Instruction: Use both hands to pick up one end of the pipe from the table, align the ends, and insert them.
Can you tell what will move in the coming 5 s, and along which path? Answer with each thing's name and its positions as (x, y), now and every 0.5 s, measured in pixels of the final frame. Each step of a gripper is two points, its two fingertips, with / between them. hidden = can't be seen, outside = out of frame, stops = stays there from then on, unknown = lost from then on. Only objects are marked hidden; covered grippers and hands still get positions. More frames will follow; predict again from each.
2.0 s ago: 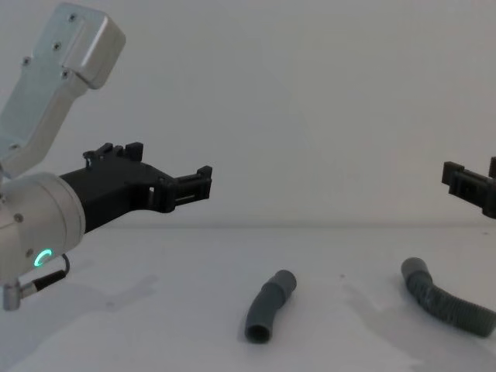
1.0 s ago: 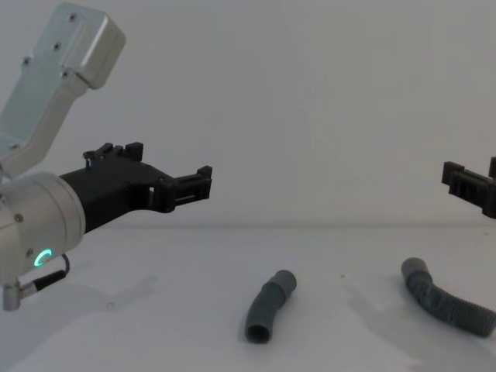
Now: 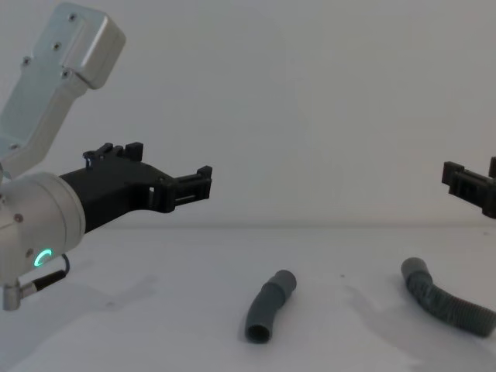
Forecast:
left gripper: (206, 178)/(136, 153) (206, 178)/(136, 153) (206, 178)/(136, 153) (206, 178)/(136, 153) (206, 178)/(136, 153) (206, 178)/(136, 153) (206, 178)/(136, 153) (206, 178)/(136, 153) (221, 191)/(153, 168) (246, 211)/(182, 193) (271, 232)/(210, 218)
right gripper: (449, 172)/(494, 167) (449, 172)/(494, 167) (449, 172)/(494, 167) (445, 173)/(494, 166) (452, 172)/(492, 168) (462, 171)/(485, 169) (456, 172)/(488, 168) (442, 174)/(494, 167) (430, 188)/(491, 178) (419, 212)/(484, 199) (408, 235)/(476, 220)

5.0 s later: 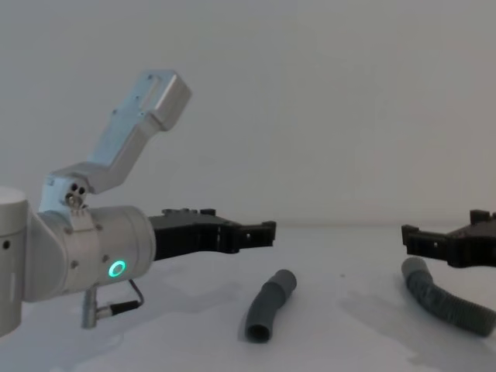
left gripper: (271, 232)/(210, 218) (288, 254)/(228, 237) (298, 270)/(240, 250) (299, 279)/(242, 256) (299, 288)/(243, 265) (301, 305)/(247, 282) (300, 315)/(243, 291) (298, 317)/(242, 291) (295, 316)/(243, 292) (293, 314)/(244, 292) (291, 313)/(246, 293)
right gripper: (408, 235)/(476, 220) (406, 252)/(472, 236) (404, 270)/(468, 252) (404, 286)/(466, 266) (404, 296)/(466, 277) (405, 297)/(467, 277) (409, 300)/(468, 281) (425, 302)/(456, 287) (433, 301)/(452, 288) (439, 300)/(449, 290) (439, 300)/(449, 290)

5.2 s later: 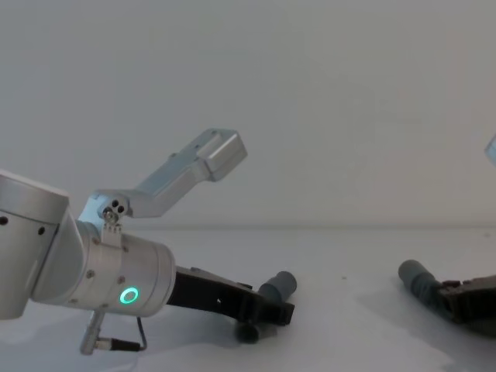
gray hose with white connector: (264, 305) (263, 305) (262, 304) (264, 303) (265, 303) (265, 303) (254, 287) (248, 252) (253, 229) (257, 215) (255, 190)
gray corrugated hose: (445, 303) (445, 303) (445, 303) (445, 303) (445, 303) (446, 302) (455, 282) (470, 241) (472, 212) (467, 199) (465, 203)
left gripper: (290, 313)/(247, 294) (288, 312)/(250, 295) (285, 312)/(251, 296) (283, 311)/(253, 297) (280, 311)/(255, 298) (279, 310)/(255, 298) (270, 294)/(247, 279) (265, 261)/(246, 241) (264, 239)/(253, 215) (263, 226)/(260, 198) (258, 202)/(259, 176)
right gripper: (439, 300)/(449, 290) (439, 300)/(449, 290) (439, 300)/(449, 290) (439, 300)/(449, 290) (439, 300)/(449, 290) (440, 299)/(449, 288) (449, 279)/(458, 268) (468, 241)/(477, 227) (472, 213)/(481, 197) (465, 200)/(474, 182) (464, 205)/(471, 186)

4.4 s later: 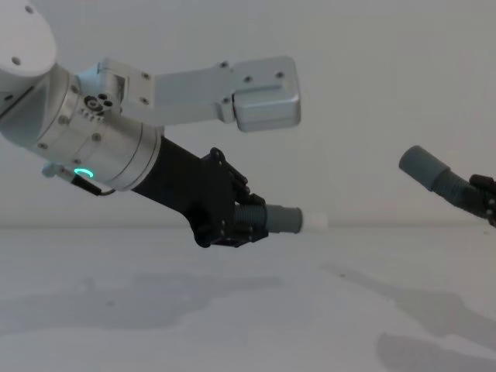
gray hose with white connector: (258, 219) (255, 195) (252, 171) (250, 147) (259, 126) (270, 130) (282, 124) (288, 121) stops
gray corrugated hose: (467, 198) (466, 203) (464, 207) (462, 211) (460, 211) (458, 194) (461, 197) (460, 184) (454, 168) (450, 159) (449, 157)
left gripper: (263, 231)/(260, 203) (259, 207)/(259, 180) (254, 183)/(259, 158) (250, 160)/(258, 135) (262, 140)/(274, 109) (270, 144)/(280, 117) (282, 138)/(291, 112) (288, 135)/(297, 110) stops
right gripper: (466, 199)/(474, 181) (464, 204)/(471, 185) (463, 208)/(469, 190) (461, 213)/(466, 195) (459, 213)/(463, 195) (458, 196)/(463, 179) (461, 200)/(464, 183) (460, 188)/(462, 172) (454, 172)/(456, 156) (449, 163)/(452, 148) (448, 160)/(450, 146)

